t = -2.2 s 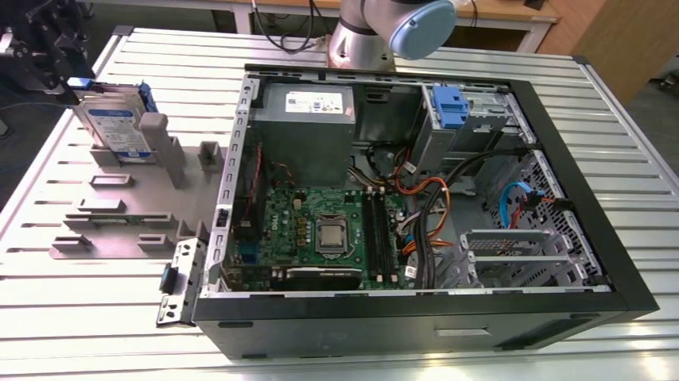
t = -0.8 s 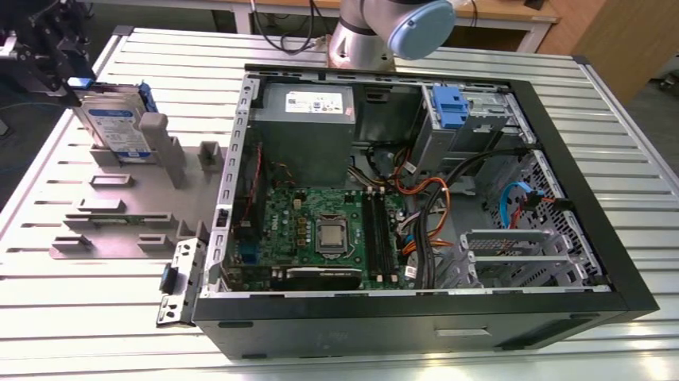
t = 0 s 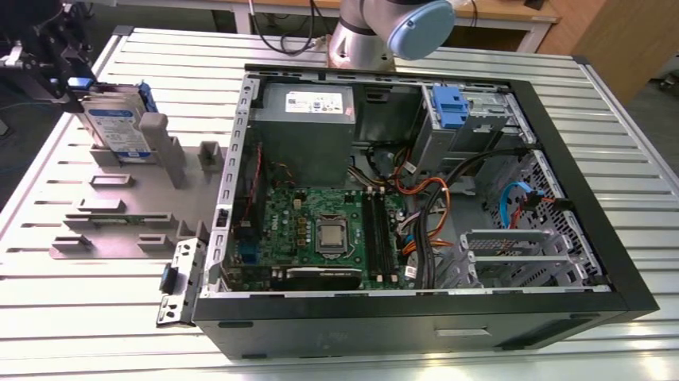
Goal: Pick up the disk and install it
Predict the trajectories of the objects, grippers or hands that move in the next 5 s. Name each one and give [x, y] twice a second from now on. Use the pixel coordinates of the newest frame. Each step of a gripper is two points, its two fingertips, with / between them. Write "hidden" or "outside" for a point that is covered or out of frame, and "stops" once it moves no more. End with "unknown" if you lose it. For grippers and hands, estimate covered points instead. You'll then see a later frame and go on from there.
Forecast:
gripper: [93, 89]/[79, 113] [96, 91]/[82, 115] [98, 93]/[84, 117] [99, 95]/[85, 118] [99, 95]/[85, 119] [99, 95]/[85, 118] [98, 97]/[87, 117] [98, 98]/[87, 117] stops

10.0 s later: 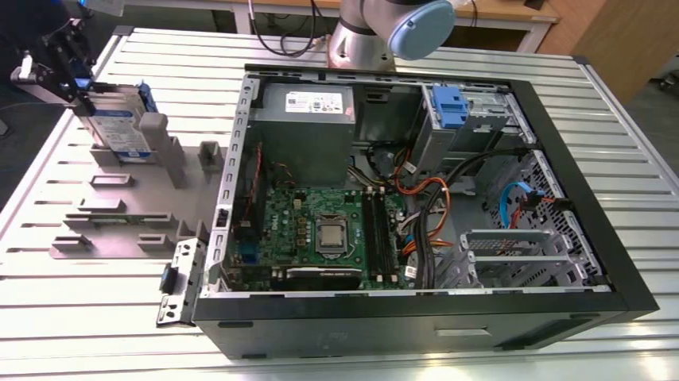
gripper: [96, 103]/[89, 116] [96, 103]/[89, 116] [96, 103]/[89, 116] [95, 102]/[88, 115] [94, 100]/[87, 113] [93, 98]/[85, 110] [91, 95]/[83, 108] stops

